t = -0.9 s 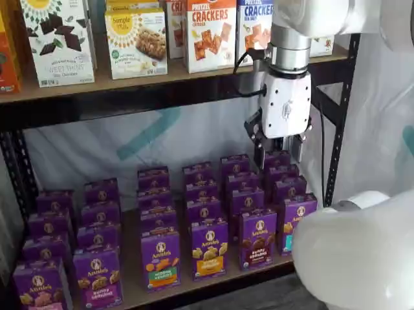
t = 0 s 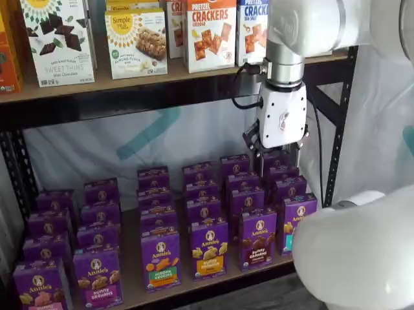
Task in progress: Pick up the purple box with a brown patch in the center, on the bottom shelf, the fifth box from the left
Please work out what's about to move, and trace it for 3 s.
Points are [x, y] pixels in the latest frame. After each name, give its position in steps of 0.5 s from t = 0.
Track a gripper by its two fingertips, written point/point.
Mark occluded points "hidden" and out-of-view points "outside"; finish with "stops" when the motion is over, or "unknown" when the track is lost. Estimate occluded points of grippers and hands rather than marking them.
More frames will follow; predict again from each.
white robot gripper with black fingers: [260, 177]/[296, 169] [259, 192]/[292, 184] [257, 207]/[288, 198] [254, 220]/[285, 212] [252, 234]/[282, 226] [248, 241]/[277, 234] [242, 240]/[271, 233]

